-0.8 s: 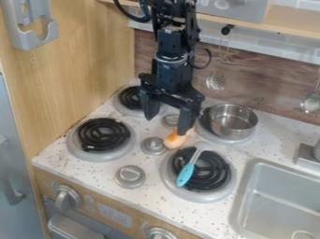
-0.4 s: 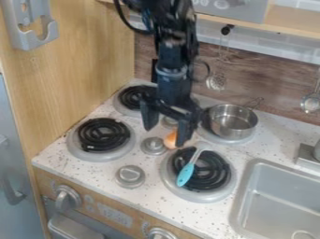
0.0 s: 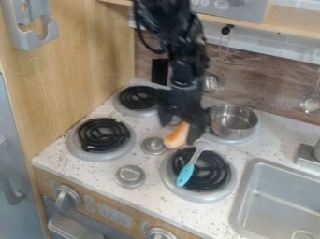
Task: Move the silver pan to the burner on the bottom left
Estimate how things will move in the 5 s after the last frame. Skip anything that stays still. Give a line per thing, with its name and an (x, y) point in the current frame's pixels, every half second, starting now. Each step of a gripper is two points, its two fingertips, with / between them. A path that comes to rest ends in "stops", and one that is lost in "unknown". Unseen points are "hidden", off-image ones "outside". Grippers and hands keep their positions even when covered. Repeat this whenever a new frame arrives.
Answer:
silver pan: (234, 121) (234, 121) (234, 121) (233, 121) (234, 121) (222, 117) (199, 111) (152, 117) (106, 122) (111, 127) (108, 129)
black robot gripper: (164, 126)/(190, 144) (208, 118)/(231, 136) (233, 120)/(255, 137) (240, 126)/(256, 143) (243, 131)/(251, 141) (233, 130)/(238, 136) (214, 125)/(219, 132) (169, 127)/(174, 134) (125, 129)/(130, 136) (129, 133)/(134, 139) (125, 135)/(132, 140)

